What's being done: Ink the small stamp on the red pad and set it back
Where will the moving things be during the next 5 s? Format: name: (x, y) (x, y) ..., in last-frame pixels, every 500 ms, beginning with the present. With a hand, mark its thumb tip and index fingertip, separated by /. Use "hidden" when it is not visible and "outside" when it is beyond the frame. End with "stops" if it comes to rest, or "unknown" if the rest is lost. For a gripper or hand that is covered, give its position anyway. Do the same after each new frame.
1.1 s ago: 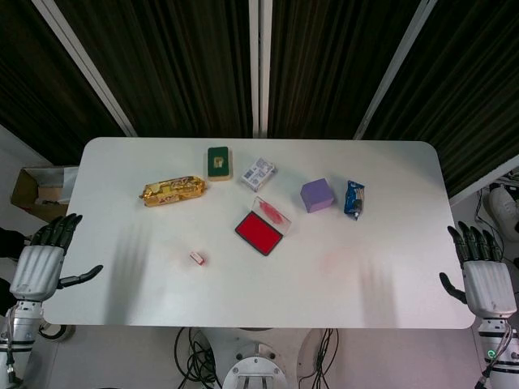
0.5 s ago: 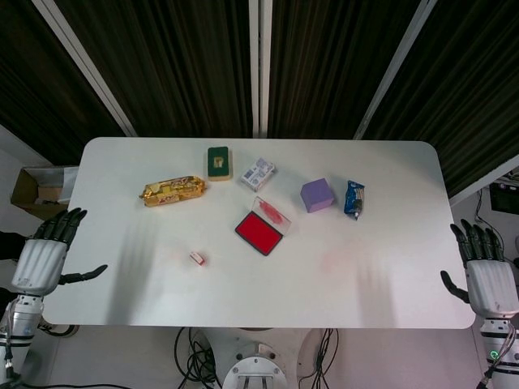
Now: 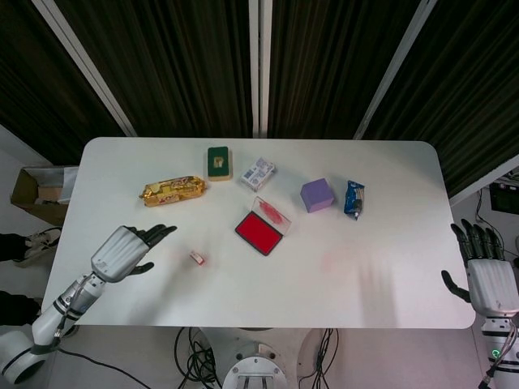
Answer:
small white and red stamp: (197, 258) (197, 258) (197, 258) (197, 258) (197, 258) (198, 258) (206, 250) (236, 238) (258, 232) (259, 230) (251, 225)
left robot hand: (152, 264)/(175, 228) (179, 268)/(207, 239) (186, 269)/(211, 245) (190, 267)/(208, 250) (194, 263)/(208, 250) (196, 262)/(206, 252) (205, 255)/(212, 245) (235, 243)/(240, 233) (258, 237)/(264, 227) (260, 235)/(266, 226) (252, 230)/(258, 220)
right robot hand: (444, 271)/(453, 224) (448, 273)/(456, 227) (452, 273)/(459, 227) (454, 274)/(461, 228) (455, 275)/(463, 229) (456, 277)/(463, 231) (459, 277)/(466, 230) (461, 277)/(469, 231) (464, 277)/(472, 231) stops

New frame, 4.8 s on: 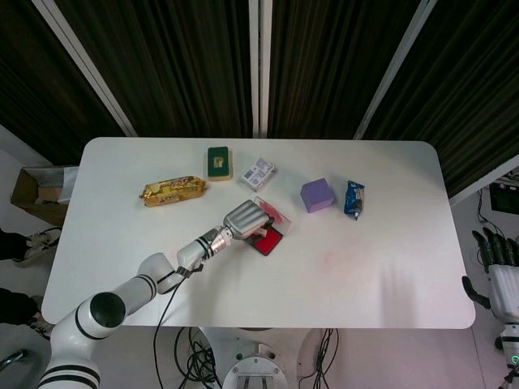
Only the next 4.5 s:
small white and red stamp: (259, 231) (239, 216) (187, 242) (174, 249) (174, 251) (174, 249) (173, 251) stops
left robot hand: (260, 236)/(267, 226) (240, 221)/(244, 211) (187, 248)/(191, 237) (175, 254)/(178, 244) (174, 256)/(178, 246) (173, 253)/(178, 245) (170, 255)/(179, 244) (167, 256)/(176, 244) (155, 252)/(165, 237) (108, 256)/(102, 224)
right robot hand: (465, 277)/(474, 232) (465, 276)/(474, 230) (457, 276)/(464, 231) (454, 277)/(461, 232) (454, 278)/(461, 232) (453, 277)/(459, 232) (454, 277)/(459, 232) (455, 277)/(460, 232) (458, 279)/(465, 233) (459, 280)/(466, 235)

